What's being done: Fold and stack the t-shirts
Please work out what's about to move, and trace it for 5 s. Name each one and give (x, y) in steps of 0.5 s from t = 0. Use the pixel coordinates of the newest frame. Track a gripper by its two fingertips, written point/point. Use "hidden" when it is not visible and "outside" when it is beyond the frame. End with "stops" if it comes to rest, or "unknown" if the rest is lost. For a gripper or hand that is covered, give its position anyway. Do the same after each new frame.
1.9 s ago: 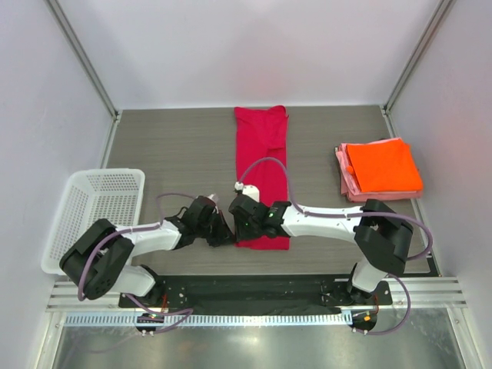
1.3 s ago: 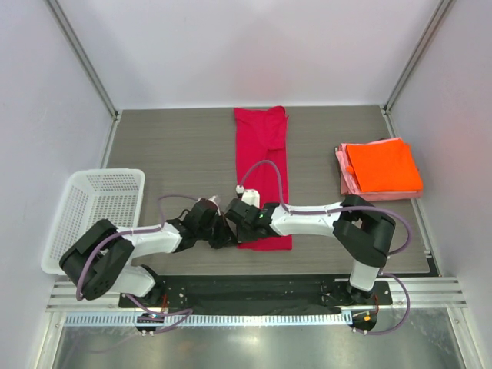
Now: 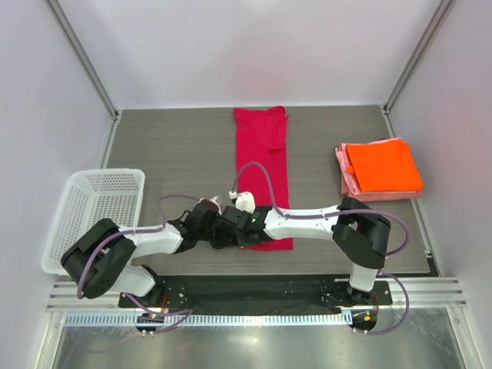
red t-shirt: (263, 178) (263, 179) (263, 179) (263, 180) (263, 179) (263, 165) (262, 156) (262, 153) stops
robot's left gripper: (241, 243)/(241, 243) (242, 243)/(242, 243) (242, 244)/(242, 244) (242, 245)/(242, 245) (241, 243)/(241, 242) (243, 202)/(243, 202) (244, 166)/(244, 166) (239, 149)/(239, 149) (241, 147)/(243, 145) (227, 172)/(242, 160) (233, 191)/(245, 183)
robot's right gripper: (248, 239)/(248, 239) (287, 248)/(288, 248) (291, 238)/(301, 239) (289, 245)/(289, 245) (293, 240)/(293, 240) (298, 194)/(298, 194) (289, 165)/(289, 165) (285, 153)/(285, 153) (286, 147)/(287, 147) (287, 167)/(296, 170) (285, 189)/(294, 192)

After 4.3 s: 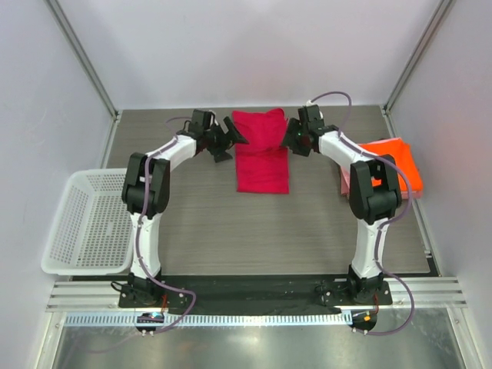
red t-shirt: (261, 152) (261, 152) (261, 152) (261, 152) (261, 152) (258, 167) (255, 178) (254, 181) (254, 175) (253, 169) (253, 168)
robot's left gripper: (233, 156)/(248, 142) (233, 189)/(245, 180) (235, 191)/(245, 184) (236, 193)/(244, 187) (241, 188)/(242, 187) (239, 202)/(239, 202) (238, 207)/(238, 207) (239, 199)/(239, 199) (231, 168)/(231, 168) (221, 163)/(233, 150) (217, 167)/(231, 155)
robot's right gripper: (280, 147)/(293, 152) (286, 186)/(296, 190) (283, 190)/(290, 192) (284, 190)/(284, 190) (284, 190)/(284, 190) (284, 200)/(285, 200) (291, 202)/(292, 202) (292, 186)/(292, 186) (282, 157)/(282, 157) (270, 141)/(286, 147) (271, 155)/(285, 160)

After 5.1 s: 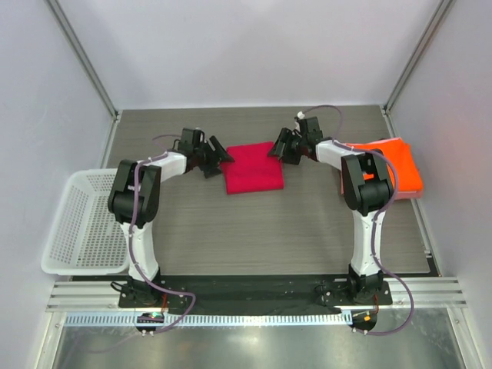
red t-shirt: (253, 168) (252, 163) (269, 153) (341, 145) (383, 164) (390, 159) (389, 164) (389, 164) stops
robot's left gripper: (222, 171)/(234, 160) (232, 160)/(234, 158) (245, 153)/(246, 152) (327, 142)/(327, 142) (371, 164)/(371, 164) (347, 149)/(365, 143) (317, 134)/(339, 129) (273, 139)/(296, 136) (263, 167)/(285, 168) (236, 172)/(261, 173) (198, 201)/(224, 202)
robot's right gripper: (268, 155)/(280, 160) (268, 154)/(270, 156) (281, 149)/(282, 149) (369, 126)/(369, 126) (425, 152)/(425, 152) (405, 133)/(421, 146) (409, 123)/(423, 136) (368, 148)/(368, 148) (359, 165)/(359, 165) (350, 135)/(350, 135) (299, 190)/(299, 190)

